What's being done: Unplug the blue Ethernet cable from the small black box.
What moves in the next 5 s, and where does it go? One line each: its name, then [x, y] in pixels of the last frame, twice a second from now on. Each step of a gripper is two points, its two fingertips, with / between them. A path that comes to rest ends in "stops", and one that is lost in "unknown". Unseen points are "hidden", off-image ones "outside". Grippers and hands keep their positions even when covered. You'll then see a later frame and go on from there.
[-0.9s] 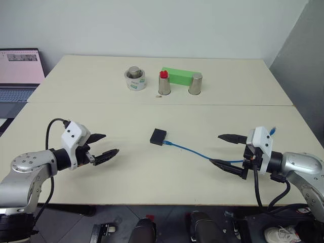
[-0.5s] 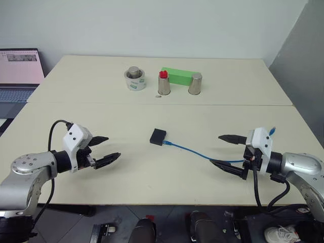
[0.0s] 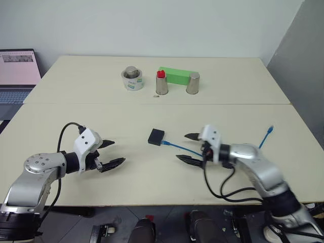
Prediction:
small black box: [157, 137] [157, 137] [157, 136] [148, 137] [144, 138] [148, 140] [153, 141] [158, 144] [160, 144] [161, 149] [155, 153]
blue Ethernet cable: [223, 156] [223, 156] [222, 155] [219, 153] [215, 153] [219, 154] [223, 154] [226, 156] [228, 156] [229, 159] [238, 162]
left gripper: [115, 142]/[126, 159] [118, 143]/[129, 159] [120, 141]/[131, 153] [134, 139]/[141, 146] [148, 138]/[151, 144] [152, 139]/[155, 145] [157, 141]/[158, 146] [161, 144]/[162, 149] [163, 145]/[163, 150] [164, 149]/[164, 155] [158, 153]/[157, 159]
right gripper: [184, 136]/[176, 155] [173, 139]/[168, 150] [166, 140]/[165, 144] [161, 138]/[162, 141] [159, 138]/[160, 143] [166, 135]/[165, 148] [173, 133]/[170, 152] [172, 136]/[168, 152] [170, 142]/[167, 154] [169, 152]/[168, 158] [182, 155]/[181, 159]

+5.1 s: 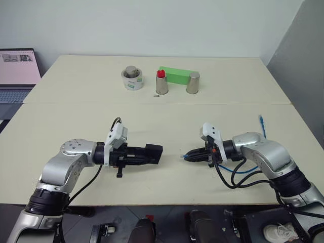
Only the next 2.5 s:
small black box: [153, 154] [152, 152] [140, 131] [125, 116] [121, 117] [121, 117]
blue Ethernet cable: [240, 163] [254, 148] stops
left gripper: [156, 153]/[156, 159] [155, 151]/[156, 157] [141, 130]/[144, 134] [123, 114]/[131, 117] [115, 116]/[129, 120] [105, 120]/[118, 126]
right gripper: [185, 155]/[184, 159] [209, 115]/[207, 118] [195, 115]/[187, 127] [173, 121]/[167, 137] [173, 123]/[166, 139] [208, 120]/[199, 133]

